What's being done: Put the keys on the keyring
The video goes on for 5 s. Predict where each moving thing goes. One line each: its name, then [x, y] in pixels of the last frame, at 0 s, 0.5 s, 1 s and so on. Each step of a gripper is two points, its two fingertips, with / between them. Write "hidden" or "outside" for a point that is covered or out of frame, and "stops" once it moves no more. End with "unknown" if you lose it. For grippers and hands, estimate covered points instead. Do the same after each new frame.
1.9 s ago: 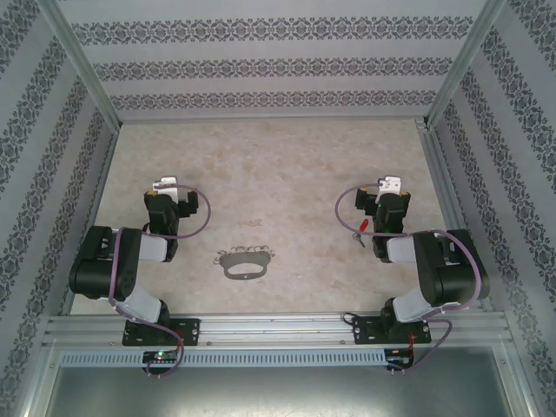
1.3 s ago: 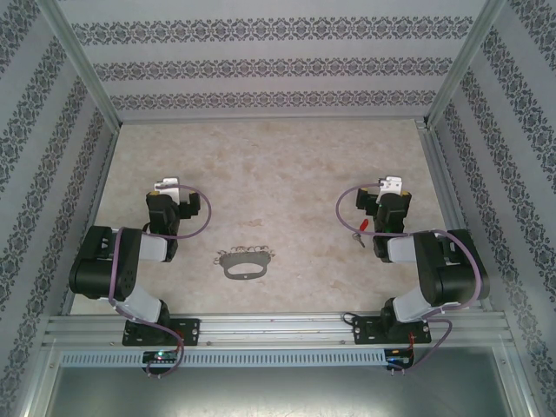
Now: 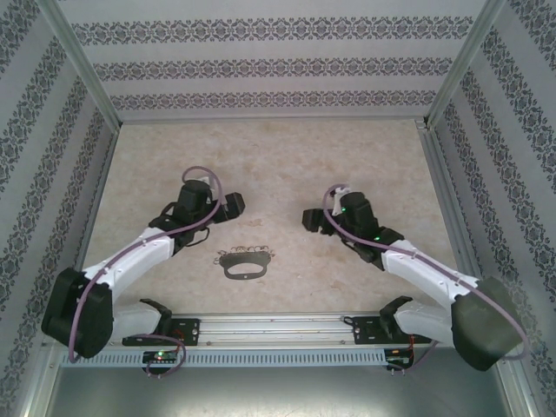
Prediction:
metal key holder with rings: [244, 262] [244, 262] [244, 262] [244, 262] [244, 262] [244, 261] [244, 261] [244, 261] [244, 254] [259, 226] [260, 208]
robot's left gripper: [213, 209]/[239, 202] [224, 205]/[251, 198] [217, 198]/[244, 190] [216, 200]/[244, 191] [216, 205]/[244, 196] [218, 206]/[245, 197] [219, 207]/[247, 199] [220, 209]/[247, 201] [221, 210]/[248, 201] [223, 200]/[250, 195] [242, 192]/[260, 196]
robot's right gripper: [306, 214]/[327, 214] [282, 255]/[296, 250] [272, 259]/[281, 253] [271, 260]/[278, 254] [269, 259]/[275, 254] [269, 259]/[274, 255] [271, 259]/[275, 257] [273, 259]/[273, 259] [271, 249]/[271, 249] [283, 217]/[283, 217] [284, 198]/[284, 197]

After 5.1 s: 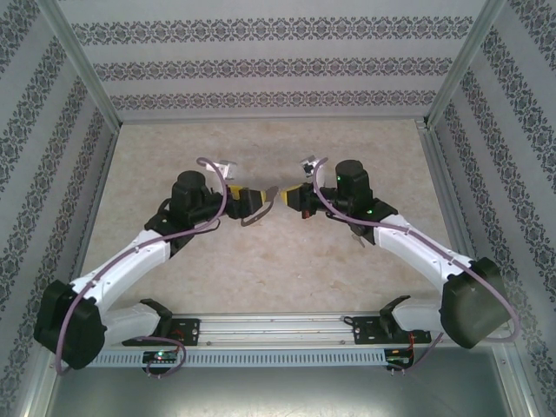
metal key holder with rings: [259, 205] [258, 208] [258, 210] [257, 213] [258, 215] [260, 217] [260, 219] [259, 222] [258, 225] [268, 226] [279, 225]
robot's left gripper: [249, 191]/[265, 195] [273, 189]/[277, 191] [274, 190]/[277, 191] [273, 188]/[277, 191] [275, 191]/[278, 193] [277, 192]/[281, 194] [276, 194]/[279, 198] [272, 194]/[279, 201] [276, 193]/[280, 198] [276, 195]/[280, 199] [278, 199]/[279, 200]

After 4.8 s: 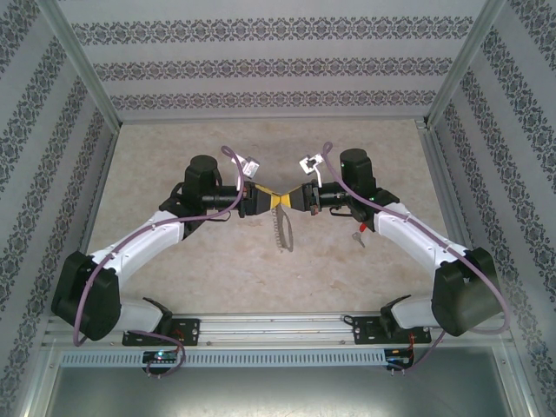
metal key holder with rings: [282, 226] [273, 223] [276, 212] [280, 202] [279, 208] [282, 211] [280, 212] [274, 212] [273, 212] [279, 209] [284, 200]
robot's left gripper: [278, 198]/[280, 201] [278, 198]/[278, 199] [270, 195]/[270, 196] [269, 189]/[269, 189] [273, 191]/[274, 192] [274, 193]/[275, 193] [275, 193]/[275, 193] [275, 192]/[275, 193] [273, 186]/[276, 192] [257, 169]/[266, 178] [260, 164]/[268, 172]
robot's right gripper: [281, 200]/[281, 200] [281, 197]/[284, 196] [297, 185]/[302, 182] [281, 197]/[286, 193] [279, 196]/[282, 193] [278, 195]/[281, 193] [279, 194]/[279, 193] [278, 194]/[278, 194] [278, 194]/[278, 194] [288, 192]/[288, 191] [293, 178]/[293, 178]

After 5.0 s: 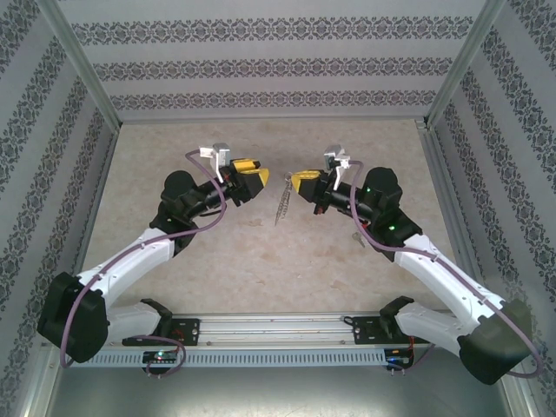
metal key holder with rings: [284, 200] [290, 196] [285, 193] [283, 190] [282, 187] [282, 188] [281, 190] [277, 194] [280, 191] [278, 191] [272, 195]
robot's left gripper: [260, 164]/[268, 172] [263, 151]/[270, 160] [271, 154]/[272, 162] [274, 156]/[274, 161] [279, 159]/[278, 163] [281, 159]/[280, 163] [282, 162]/[282, 163] [283, 166]/[283, 170] [281, 167]/[281, 167] [278, 167]/[279, 167] [269, 173]/[269, 174]
robot's right gripper: [293, 178]/[293, 178] [297, 170]/[297, 170] [296, 166]/[296, 166] [291, 165]/[291, 165] [290, 164]/[290, 164] [286, 165]/[286, 165] [286, 165]/[286, 164] [284, 166]/[284, 166] [284, 166]/[284, 166] [289, 161]/[299, 153] [317, 159]/[331, 158]

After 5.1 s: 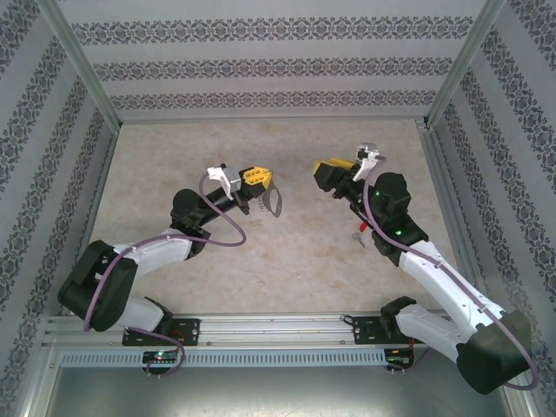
metal key holder with rings: [271, 196] [268, 192] [269, 198] [287, 205] [283, 202] [281, 200] [284, 197] [288, 189] [288, 184] [287, 184] [284, 183]
robot's left gripper: [269, 173]/[270, 174] [268, 167]/[269, 168] [274, 164]/[274, 165] [285, 179]/[285, 179] [287, 178]/[287, 179] [286, 176]/[286, 176] [285, 171]/[285, 176] [274, 163]/[275, 172] [280, 158]/[279, 162] stops
robot's right gripper: [317, 162]/[330, 161] [314, 166]/[327, 165] [303, 174]/[313, 167] [293, 180]/[299, 170] [288, 182]/[293, 174] [288, 177]/[288, 177] [287, 175]/[287, 175] [297, 167]/[297, 167] [297, 159]/[297, 159] [293, 159]/[293, 159] [291, 160]/[291, 160]

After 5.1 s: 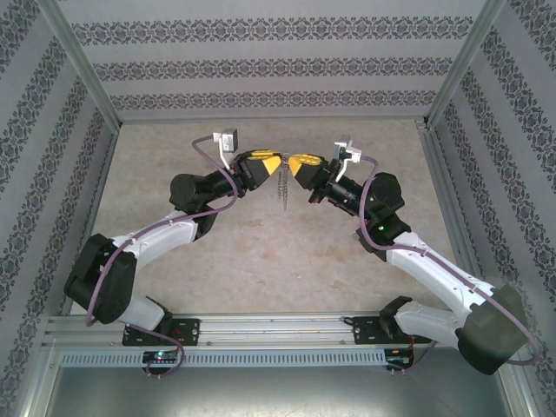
metal key holder with rings: [283, 182] [281, 183] [283, 186] [283, 188] [276, 191] [271, 196] [270, 196] [268, 198] [270, 197] [267, 199] [265, 200]
robot's left gripper: [281, 156]/[279, 160] [285, 159]/[284, 162] [285, 159]/[284, 161] [279, 168]/[279, 168] [270, 176]/[270, 176] [266, 174]/[267, 174] stops
robot's right gripper: [291, 160]/[291, 160] [290, 159]/[291, 159] [289, 161]/[289, 161] [328, 157]/[338, 152] [338, 169]/[349, 171] [339, 170]/[350, 173] [356, 203]/[370, 214] [358, 218]/[369, 224] [355, 223]/[365, 228] stops

